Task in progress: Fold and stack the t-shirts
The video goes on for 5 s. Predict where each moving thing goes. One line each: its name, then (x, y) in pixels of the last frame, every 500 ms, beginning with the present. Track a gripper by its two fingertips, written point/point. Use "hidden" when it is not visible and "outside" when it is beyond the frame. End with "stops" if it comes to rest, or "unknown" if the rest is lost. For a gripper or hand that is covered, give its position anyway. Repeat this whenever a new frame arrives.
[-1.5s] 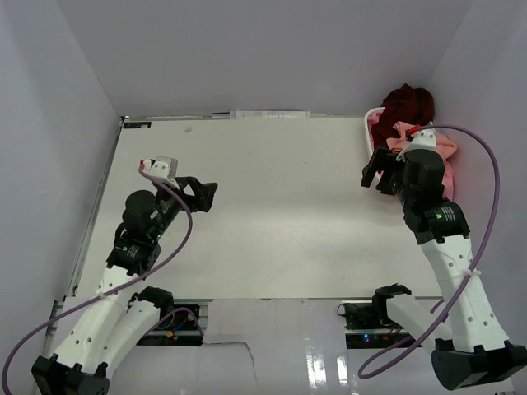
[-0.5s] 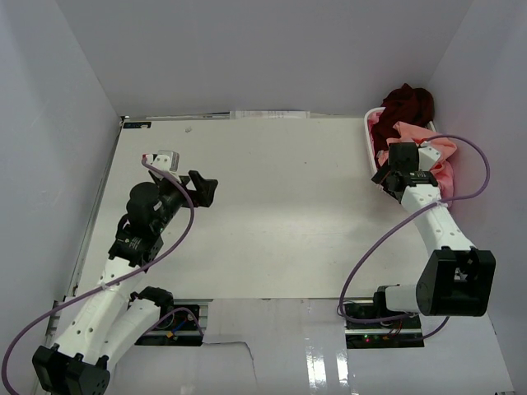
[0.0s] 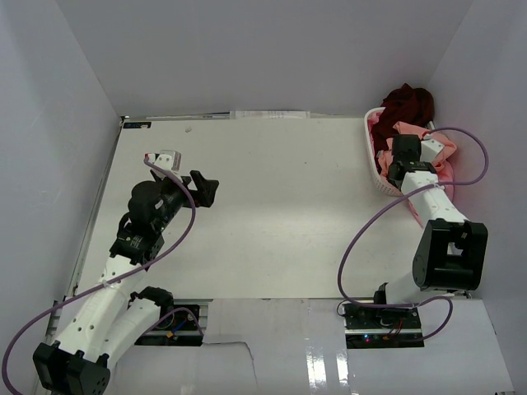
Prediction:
salmon t-shirt: (418, 151) (374, 148) (329, 145) (302, 158) (302, 198) (302, 216) stops
robot's right gripper: (402, 183)/(403, 184) (386, 149)/(386, 149) (355, 33)/(356, 33) (333, 133)/(333, 133) (341, 168)/(367, 174) (307, 212)/(332, 204) (298, 229)/(320, 216) (295, 225)/(313, 216) (296, 227)/(309, 220) (301, 222)/(307, 220) (305, 219)/(306, 219)

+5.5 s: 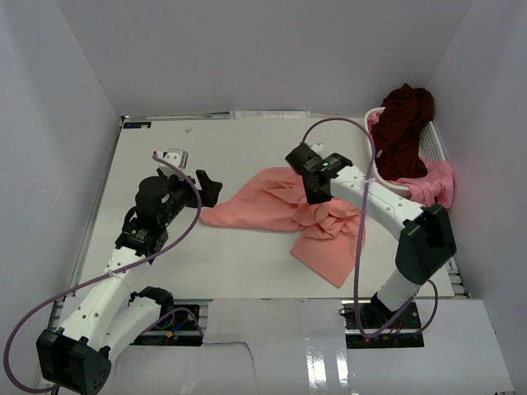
salmon t-shirt: (303, 216) (315, 208) (318, 207) (318, 207) (318, 207) (318, 207) (318, 207) (318, 205) (315, 192) (299, 178) (304, 179)
robot's left gripper: (196, 180)/(221, 183) (199, 181)/(223, 185) (212, 196)/(233, 203) (200, 200)/(220, 196) (205, 212)/(222, 204) (211, 210)/(218, 205) (207, 203)/(216, 197) (211, 200)/(211, 200) (206, 164)/(206, 164) (170, 139)/(170, 139) (135, 132)/(135, 132)
robot's right gripper: (322, 200)/(322, 200) (390, 146)/(390, 146) (382, 136)/(382, 136) (380, 137)/(380, 137) (380, 137)/(380, 137) (380, 137)/(380, 137) (379, 138)/(379, 138) (379, 138)/(379, 138) (369, 111)/(369, 111) (388, 96)/(388, 96) (440, 96)/(440, 96)

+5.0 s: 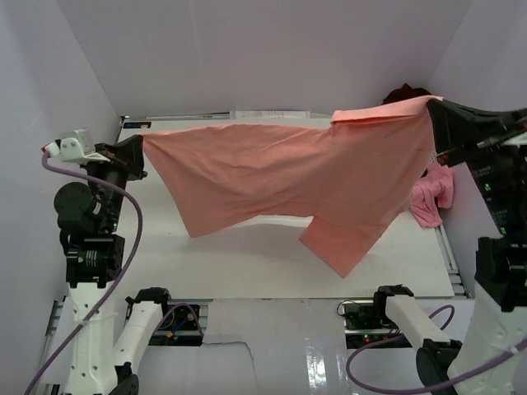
salmon t-shirt: (303, 174) (317, 225) (295, 258) (272, 259) (272, 258) (268, 237) (265, 227) (263, 222) stops
robot's left gripper: (139, 134)/(139, 134) (66, 134)/(66, 134) (76, 151)/(76, 151) (142, 184)/(142, 184) (165, 189)/(165, 189) (167, 169)/(167, 169) (163, 161)/(163, 161) (165, 162)/(165, 162) (164, 160)/(164, 160) (161, 168)/(161, 168) (156, 168)/(156, 168)
robot's right gripper: (434, 94)/(434, 94) outside (487, 125)/(487, 125) (370, 144)/(370, 144) (332, 157)/(332, 157) (329, 132)/(329, 132) (330, 131)/(330, 131) (329, 132)/(329, 132) (328, 129)/(328, 129) (331, 141)/(331, 141) (336, 141)/(336, 141)

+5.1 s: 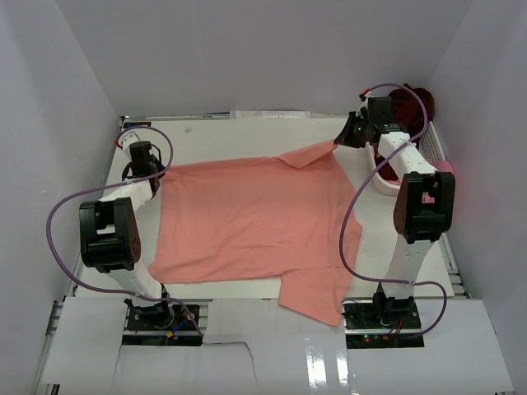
salmon t-shirt: (263, 222) (264, 222) (264, 223) (264, 226) (264, 229) (264, 232) stops
robot's left gripper: (156, 168)/(156, 168) (156, 169)/(156, 169) (155, 171)/(155, 171) (153, 171)/(153, 171) (154, 177)/(154, 177) (156, 184)/(156, 184) (157, 192)/(157, 192) (159, 200)/(159, 200) (164, 216)/(164, 216) (149, 219)/(166, 205) (151, 199)/(168, 186)
robot's right gripper: (337, 141)/(337, 141) (341, 134)/(341, 134) (342, 143)/(342, 143) (344, 147)/(344, 147) (344, 156)/(344, 156) (345, 165)/(345, 165) (347, 177)/(347, 177) (346, 189)/(346, 189) (346, 202)/(346, 202) (340, 200)/(360, 206) (336, 181)/(354, 186)

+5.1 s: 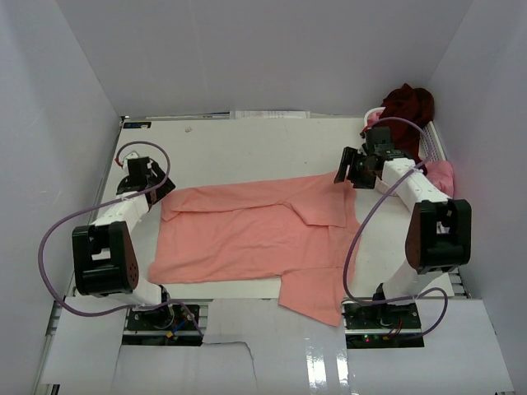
salmon t-shirt: (264, 235) (264, 235) (264, 235) (264, 235) (264, 235) (264, 235) (264, 235) (264, 235) (264, 235) (260, 228) (260, 221)
robot's left gripper: (152, 199)/(169, 186) (154, 194)/(171, 182) (153, 192)/(169, 180) (156, 199)/(168, 187) (162, 204)/(173, 192) (163, 203)/(173, 193) (163, 204)/(172, 193) (162, 202)/(171, 193) (165, 197)/(166, 196) (159, 182)/(159, 182) (162, 185)/(162, 185)
robot's right gripper: (336, 181)/(354, 186) (334, 175)/(348, 178) (341, 175)/(341, 175) (341, 175)/(341, 175) (341, 175)/(341, 175) (341, 175)/(341, 175) (341, 175)/(341, 175) (341, 176)/(341, 176) (341, 176)/(341, 176) (341, 172)/(341, 172) (336, 161)/(336, 161)

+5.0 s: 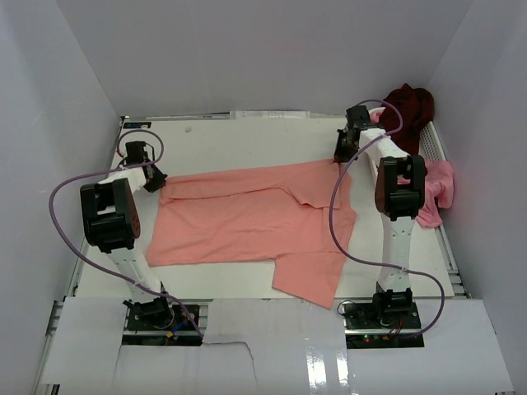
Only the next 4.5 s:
salmon t-shirt: (260, 221) (257, 204) stops
robot's left gripper: (162, 184)/(162, 184) (163, 167)/(163, 167) (158, 160)/(166, 152) (160, 161)/(168, 151) (172, 180)/(177, 169) (174, 186)/(178, 175) (169, 185)/(173, 174) stops
robot's right gripper: (336, 161)/(336, 161) (335, 149)/(335, 149) (337, 130)/(344, 132) (315, 141)/(328, 143) (298, 172)/(312, 169) (302, 180)/(316, 175) (298, 164)/(303, 162) (299, 170)/(301, 170) stops

